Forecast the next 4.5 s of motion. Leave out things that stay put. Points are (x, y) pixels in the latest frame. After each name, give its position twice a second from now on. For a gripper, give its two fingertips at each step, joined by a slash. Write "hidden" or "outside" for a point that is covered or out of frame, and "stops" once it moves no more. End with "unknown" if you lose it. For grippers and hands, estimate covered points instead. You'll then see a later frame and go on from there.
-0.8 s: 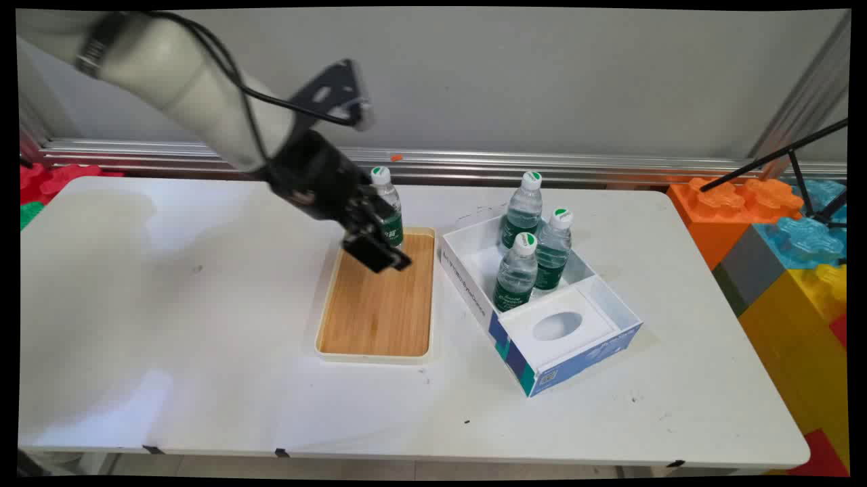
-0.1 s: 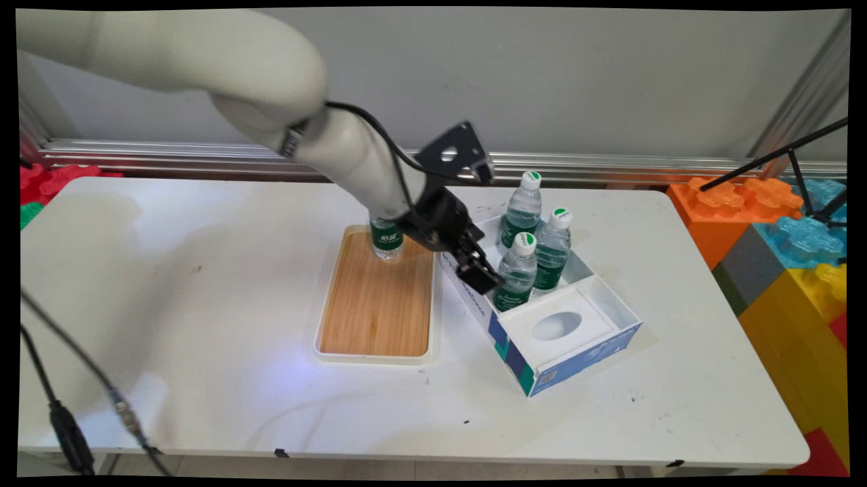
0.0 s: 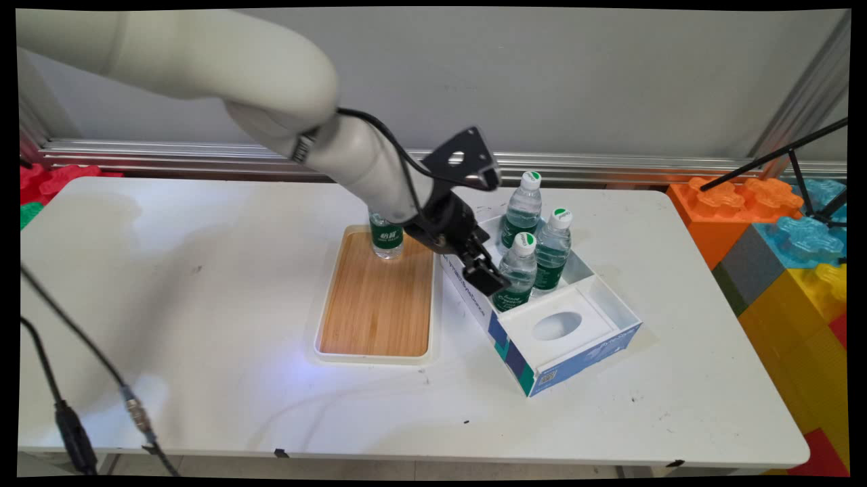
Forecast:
water bottle with green label: (516, 276) (517, 275) (518, 272) (515, 263) (492, 241) (447, 205) (408, 200) (391, 221) (400, 249) (404, 258)
black robot gripper: (504, 285)/(489, 238) (517, 293)/(506, 250) (524, 295)/(518, 259) (521, 284)/(517, 255) (500, 261)/(495, 231) (456, 224)/(448, 194) (418, 220)/(411, 189) (398, 239)/(394, 208) (402, 264)/(399, 235) (405, 273)/(402, 243)

